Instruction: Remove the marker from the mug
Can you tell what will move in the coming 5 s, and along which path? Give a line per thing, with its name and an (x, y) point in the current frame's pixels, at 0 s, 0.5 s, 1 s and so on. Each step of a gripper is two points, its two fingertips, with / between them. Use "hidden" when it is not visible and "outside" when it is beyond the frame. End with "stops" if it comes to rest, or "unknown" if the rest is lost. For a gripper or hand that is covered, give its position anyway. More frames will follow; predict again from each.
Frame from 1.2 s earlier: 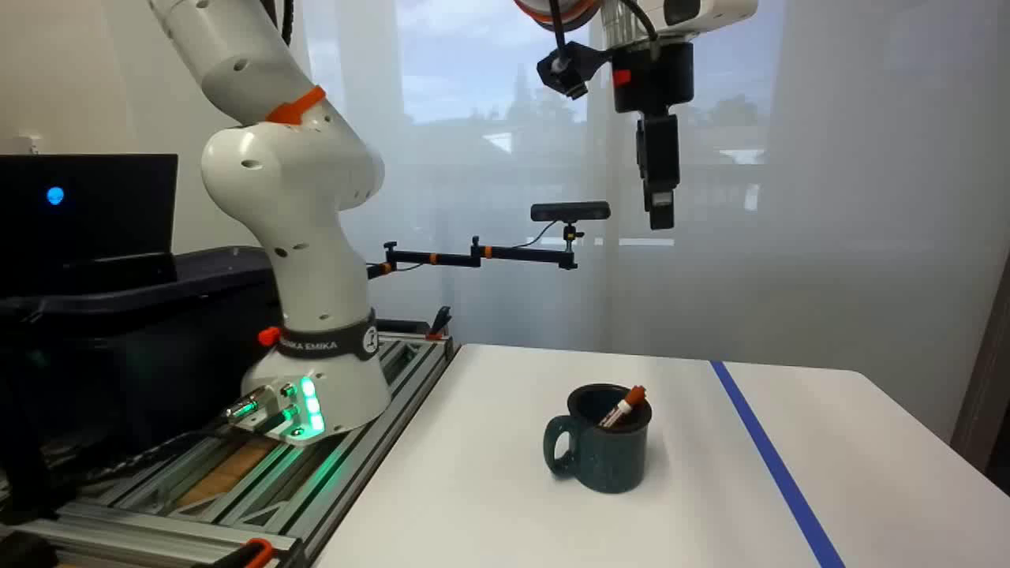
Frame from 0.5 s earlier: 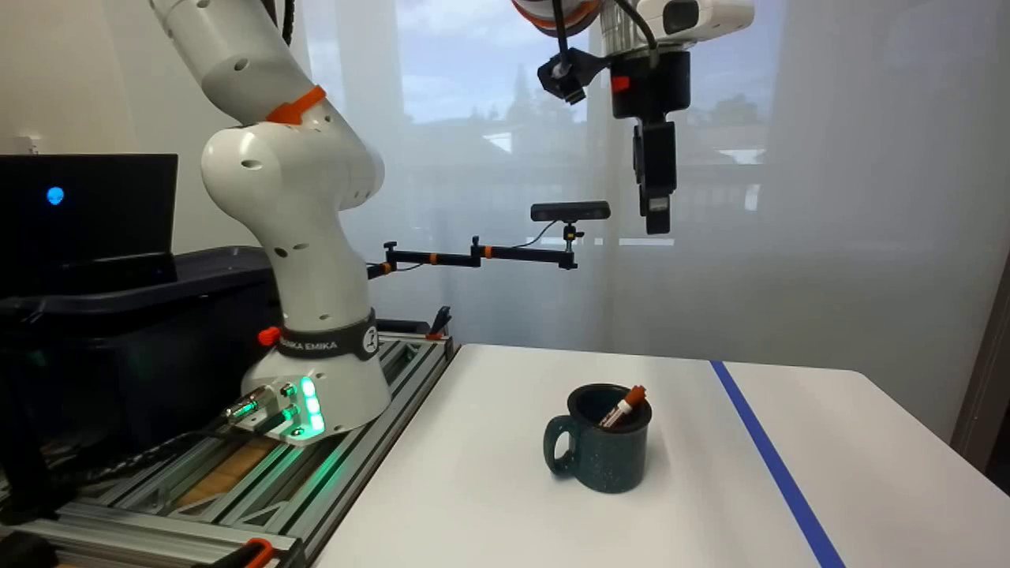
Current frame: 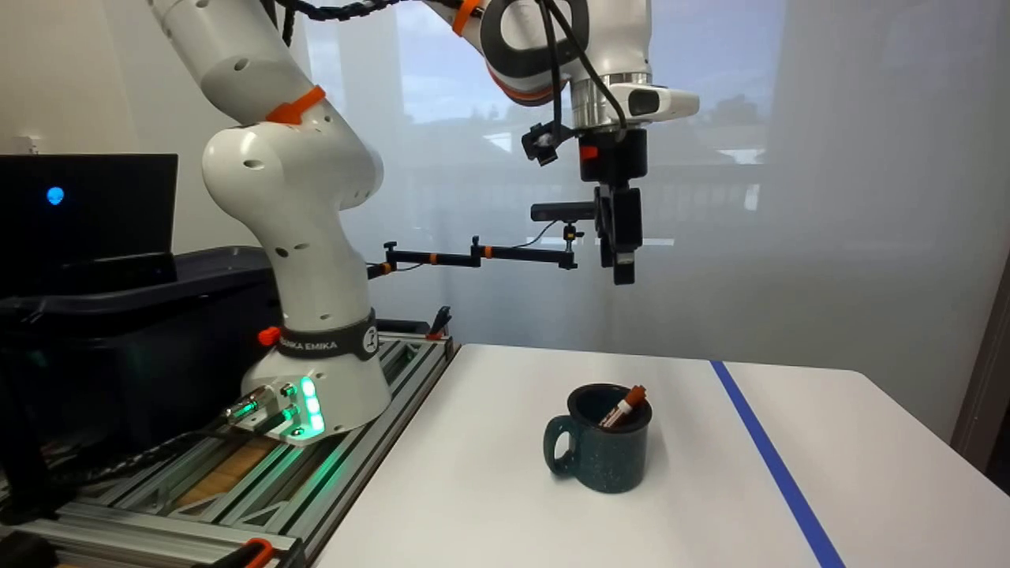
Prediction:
marker with red-brown cap: (611, 420) (611, 420) (611, 420) (611, 420) (611, 420) (611, 420) (611, 420) (613, 421) (613, 409) (603, 382) (573, 385)
gripper: (625, 284)/(610, 268) (624, 293)/(601, 274) (619, 322)/(584, 297) (626, 360)/(591, 337) (632, 365)/(596, 343) (659, 384)/(616, 362) (654, 405)/(625, 383) (650, 401)/(643, 394) (655, 390)/(648, 384) (650, 353)/(644, 348) (611, 351)/(611, 345)

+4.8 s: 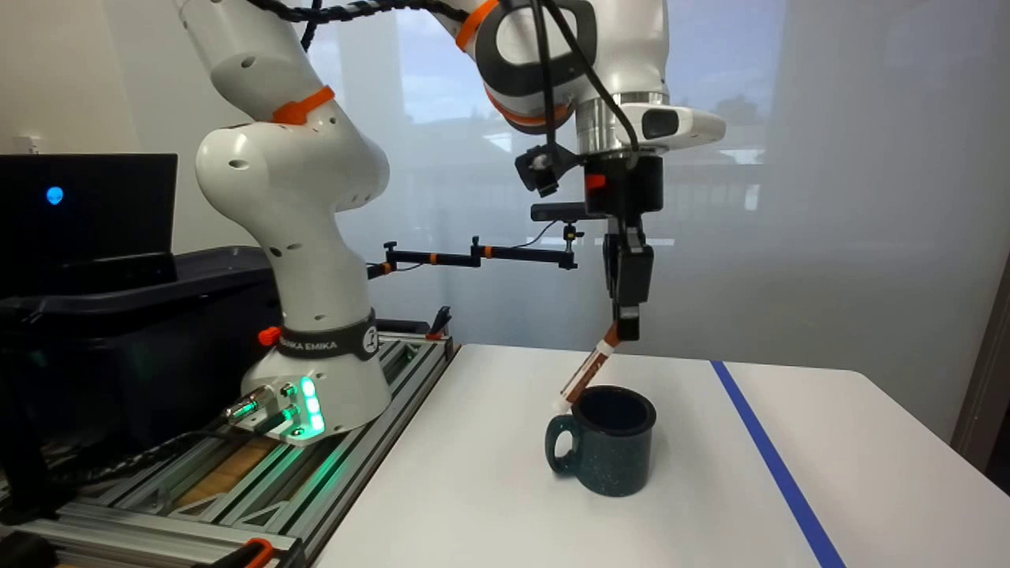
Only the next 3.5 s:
marker with red-brown cap: (590, 366) (549, 415) (546, 494) (539, 528) (533, 562) stops
gripper: (629, 340)/(625, 335) (586, 396)/(589, 387) (587, 479)/(590, 466) (596, 556)/(597, 539) outside/(600, 564) (646, 552)/(645, 492) (626, 425)/(636, 377) (617, 425)/(629, 377)

